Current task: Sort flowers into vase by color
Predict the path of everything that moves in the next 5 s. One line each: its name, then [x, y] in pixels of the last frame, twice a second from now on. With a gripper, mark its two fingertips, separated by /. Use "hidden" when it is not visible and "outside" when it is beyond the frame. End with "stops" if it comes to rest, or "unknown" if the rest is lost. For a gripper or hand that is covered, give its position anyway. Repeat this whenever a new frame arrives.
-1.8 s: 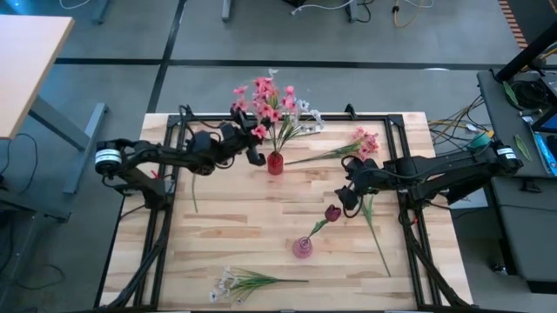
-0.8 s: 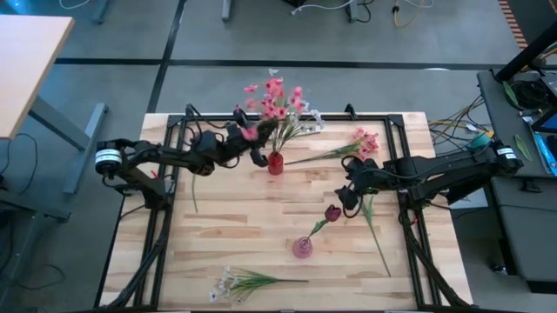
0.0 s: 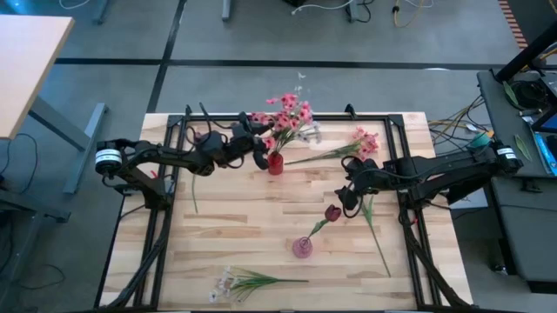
black tulip: [372, 223] [372, 223] [372, 223] [372, 223] [372, 223] [372, 223] [370, 222] [362, 215] [358, 207] [356, 222] [344, 240]
robot's left gripper: [277, 123]/[281, 132] [278, 131]/[283, 143] [256, 150]/[261, 162] [249, 176]/[253, 189] [246, 204]/[248, 217] [246, 221]/[248, 236] [238, 242]/[239, 257] [238, 245]/[239, 261] [239, 240]/[240, 255] stops
robot's right gripper: [335, 191]/[345, 179] [335, 192]/[345, 179] [337, 195]/[346, 182] [346, 184]/[356, 171] [360, 200]/[373, 190] [363, 216]/[377, 207] [365, 218]/[373, 212] [360, 215]/[360, 215] [346, 193]/[346, 193] [354, 238]/[354, 238] [334, 239]/[334, 238]

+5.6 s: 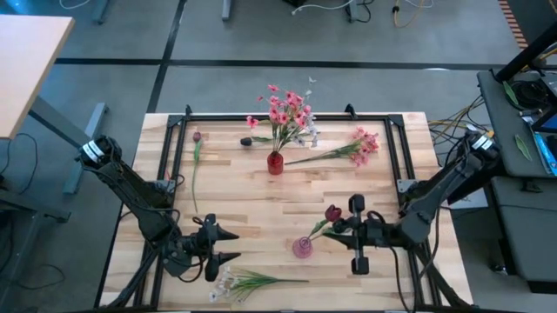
robot's left gripper: [239, 238]/[241, 254] [239, 238]/[241, 254] [245, 249]/[245, 266] [252, 270]/[250, 287] [230, 285]/[228, 304] [248, 294]/[246, 311] [253, 278]/[253, 291] [252, 286]/[252, 288] outside stops
robot's right gripper: [323, 233]/[323, 233] [321, 243]/[321, 229] [325, 237]/[326, 221] [339, 225]/[341, 210] [327, 293]/[325, 272] outside/[341, 306] outside/[338, 299] [326, 311]/[326, 293] outside/[306, 307] outside/[295, 307] outside/[292, 311]

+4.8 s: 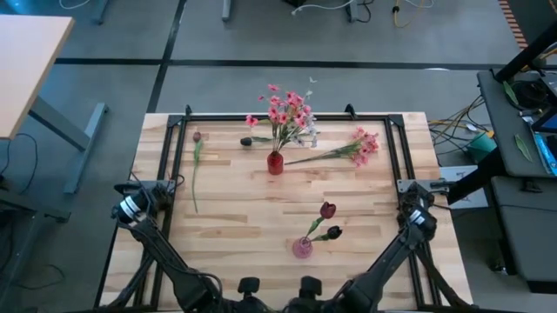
white flower bunch: hidden hidden hidden [263, 256] [256, 190] [252, 203] [255, 202] [253, 180] [260, 156] [262, 130] [266, 125]
robot's left gripper: outside outside outside [251, 243]/[247, 260] [255, 187]/[255, 205] [283, 180]/[282, 199] [298, 180]/[298, 191] [298, 176]/[298, 177] [285, 156]/[285, 156] [276, 130]/[276, 130] [278, 131]/[278, 131]
robot's right gripper: outside/[291, 309] outside outside [305, 256]/[305, 256] [293, 182]/[293, 181] [287, 190]/[287, 190] [288, 189]/[288, 188] [289, 186]/[288, 176] [315, 154]/[321, 134] stops

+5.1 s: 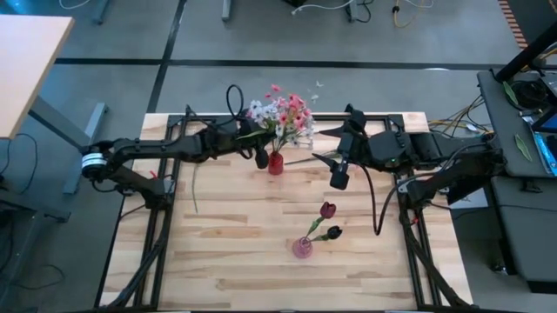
pink flower bunch: [284, 118] [286, 119] [287, 119] [283, 120] [281, 119] [280, 117] [272, 115] [267, 115] stops
white flower bunch: [266, 124] [272, 125] [276, 127] [275, 131] [277, 131] [280, 131] [277, 131] [272, 129] stops
robot's left gripper: [279, 132]/[279, 132] [281, 135]/[281, 135] [283, 138]/[283, 138] [280, 141]/[280, 141] [278, 142]/[279, 143] [277, 140]/[280, 147] [269, 139]/[274, 150] [267, 137]/[274, 152] [246, 138]/[253, 155] [203, 155]/[217, 166] [192, 154]/[206, 159]

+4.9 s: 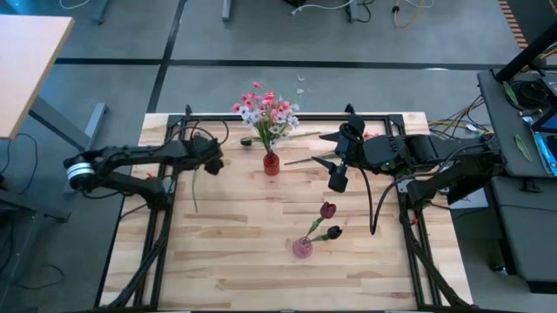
mauve tulip: [196, 167] [197, 167] [200, 174] [219, 186] [252, 194] [286, 197] [289, 194] [299, 181] [334, 161] [356, 173] [346, 229]
robot's left gripper: [192, 154]/[206, 160] [195, 158]/[200, 160] [203, 158]/[203, 158] [224, 181]/[224, 181] [243, 205]/[243, 205] [287, 196]/[287, 196] [288, 195]/[288, 195] [284, 185]/[286, 199] [266, 200]/[265, 219] [276, 216]/[276, 234] [276, 215]/[276, 234]
robot's right gripper: [312, 157]/[319, 138] [312, 160]/[318, 142] [314, 161]/[320, 143] [312, 179]/[313, 160] [300, 185]/[299, 164] [284, 202]/[279, 181] [283, 194]/[282, 192] [288, 190]/[288, 190] [326, 165]/[326, 165] [345, 167]/[345, 167] [324, 237]/[324, 236]

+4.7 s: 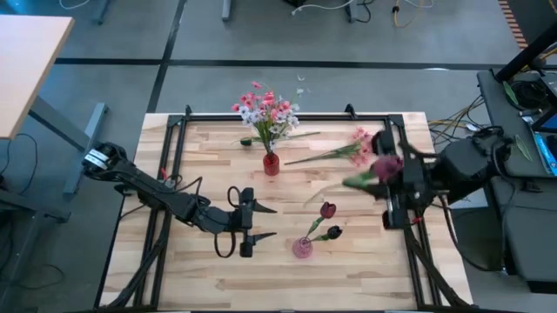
mauve tulip: [366, 177] [341, 234] [329, 245] [323, 237] [317, 242] [312, 242] [311, 240] [311, 239] [305, 246] [299, 253] [297, 256]
robot's left gripper: [277, 214]/[277, 233] [275, 219]/[274, 238] [273, 218]/[274, 236] [273, 218]/[273, 236] [273, 218]/[273, 236] [273, 218]/[273, 236] [273, 218]/[273, 236] [273, 218]/[273, 236] [273, 218]/[273, 236] [272, 217]/[271, 236] [273, 199]/[274, 216]
robot's right gripper: [342, 184]/[342, 183] [315, 247]/[315, 247] [323, 245]/[323, 245] [315, 238]/[315, 238] [313, 240]/[313, 240] [310, 236]/[310, 235] [311, 235]/[311, 235] [309, 239]/[310, 233] [307, 244]/[312, 228] [319, 207]/[328, 187] [332, 131]/[344, 120]

